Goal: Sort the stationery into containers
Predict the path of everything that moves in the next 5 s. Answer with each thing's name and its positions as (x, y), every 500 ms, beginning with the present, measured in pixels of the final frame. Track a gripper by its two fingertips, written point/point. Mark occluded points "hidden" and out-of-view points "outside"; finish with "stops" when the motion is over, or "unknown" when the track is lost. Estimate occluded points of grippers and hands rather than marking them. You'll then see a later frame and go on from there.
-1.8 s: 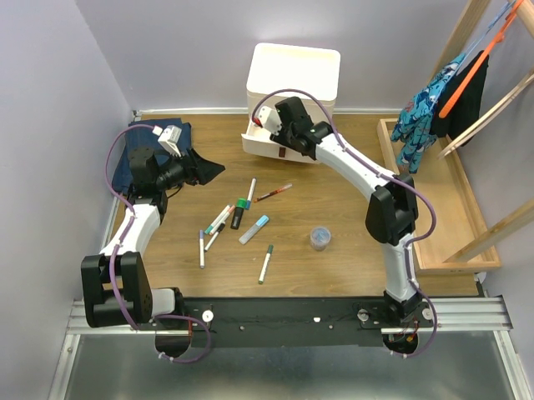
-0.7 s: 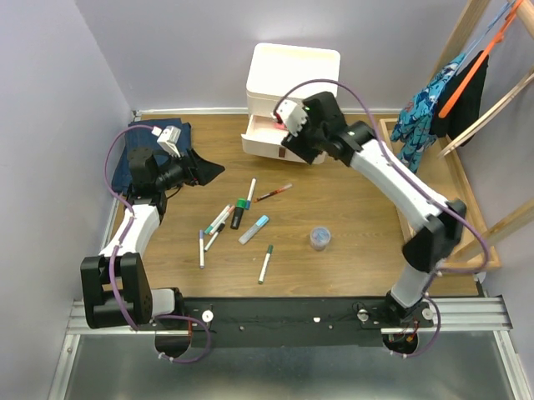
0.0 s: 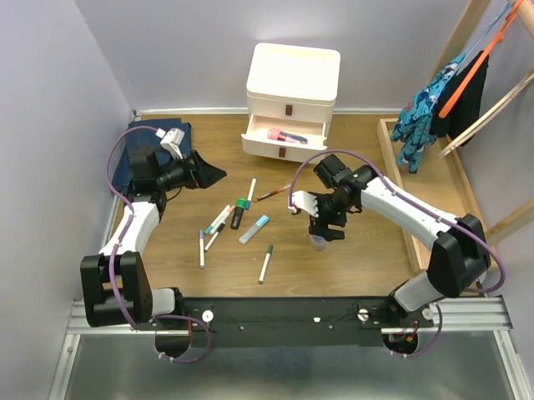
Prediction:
small clear round jar: (320, 238) (320, 238) (320, 238) (319, 238) (296, 189) hidden hidden hidden hidden (263, 134) (263, 134)
robot's right gripper: (326, 240)/(324, 217) (325, 245)/(320, 223) (322, 245)/(316, 224) (320, 243)/(316, 227) (298, 196)/(297, 177) (288, 139)/(294, 121) (279, 129)/(286, 113) (260, 134)/(268, 118) (256, 137)/(266, 117) (262, 135)/(269, 125) (282, 158)/(282, 158)

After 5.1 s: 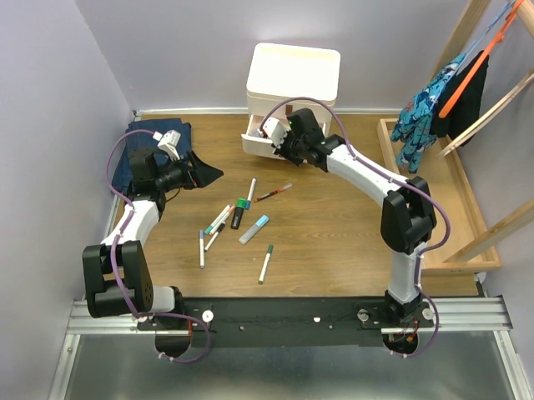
white drawer with brown handle: (285, 140) (285, 138) (288, 130) stops
robot's right gripper: (285, 155)/(285, 155) (287, 145)/(287, 145) (286, 129)/(286, 129) (288, 124)/(288, 124) (288, 123)/(288, 123) (289, 128)/(289, 128) (294, 143)/(308, 140) (284, 119)/(298, 120) (283, 112)/(294, 113) (289, 116)/(289, 116) (286, 122)/(298, 124)

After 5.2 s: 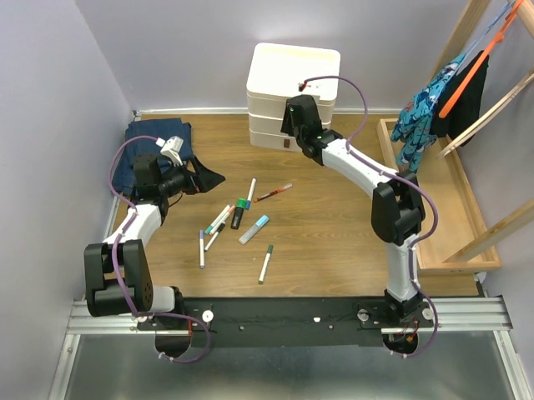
white drawer with brown handle: (290, 108) (290, 108) (290, 110) (289, 114) (288, 119) stops
robot's left gripper: (210, 177)/(224, 177) (210, 178)/(224, 177) (209, 179)/(223, 177) (209, 178)/(222, 176) (209, 177)/(222, 175) (208, 177)/(222, 175) (201, 173)/(218, 173) (202, 192)/(217, 199) (248, 217)/(259, 231) (254, 220)/(264, 234) (256, 224)/(263, 232)
robot's right gripper: (285, 120)/(297, 122) (282, 115)/(291, 116) (285, 116)/(285, 116) (286, 129)/(286, 129) (283, 137)/(283, 137) (280, 143)/(280, 143) (276, 160)/(292, 158) (299, 199)/(313, 191) (321, 183)/(336, 175) (333, 180)/(350, 173) (336, 179)/(353, 172)

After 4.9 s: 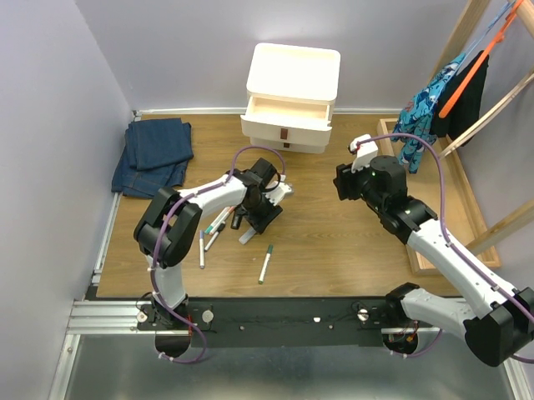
blue-capped grey highlighter: (254, 229) (254, 232) (272, 182) hidden hidden hidden (290, 114) stops
robot's left gripper: (255, 223)/(263, 233) (259, 228)/(262, 232) (282, 159)/(286, 165) (288, 109)/(291, 115) (285, 93)/(289, 102) (274, 94)/(284, 111) (229, 166)/(240, 182) (227, 195)/(236, 207) (238, 195)/(248, 203) (239, 198)/(248, 205) (240, 201)/(248, 206)
robot's right gripper: (335, 179)/(352, 172) (338, 177)/(354, 170) (342, 173)/(359, 168) (350, 170)/(367, 166) (354, 169)/(371, 166) (353, 170)/(370, 167) (350, 174)/(367, 171) (348, 176)/(365, 173) stops

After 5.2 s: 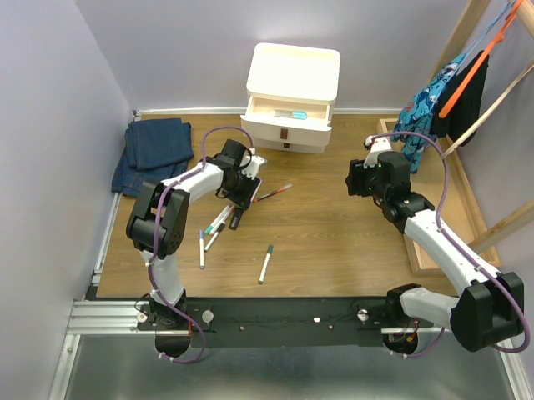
green-capped black highlighter: (238, 215) (231, 218) (249, 165) (274, 99) (279, 107) (277, 119) stops
robot's left gripper: (239, 201)/(247, 207) (238, 205)/(244, 208) (255, 173)/(260, 177) (279, 73)/(285, 80) (281, 87)/(289, 95) (263, 111)/(276, 124) (254, 223)/(261, 228) (262, 253)/(271, 259) (265, 266)/(275, 272) (265, 268)/(273, 271) (267, 269)/(267, 269)

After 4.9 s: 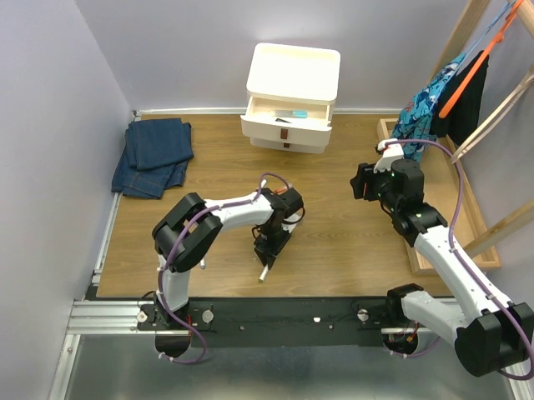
green-capped white marker: (268, 264) (265, 253) hidden hidden hidden hidden hidden hidden hidden hidden hidden
wooden clothes hanger: (496, 115) (501, 117) (503, 118) (509, 122) (508, 122) (495, 113) (485, 100) (493, 112) (489, 107) stops
robot's left gripper: (266, 268)/(269, 270) (264, 255)/(265, 256) (303, 117)/(303, 119) (287, 93)/(287, 94) (281, 94)/(287, 102) (250, 99)/(267, 116) (252, 185)/(259, 202) (268, 179)/(273, 195) (276, 179)/(280, 191) (275, 185)/(278, 195) (276, 193)/(277, 194)
robot's right gripper: (352, 180)/(370, 177) (358, 177)/(376, 174) (365, 176)/(383, 173) (378, 174)/(397, 173) (382, 176)/(400, 177) (363, 183)/(379, 182) (346, 178)/(359, 172) (324, 196)/(337, 180) stops

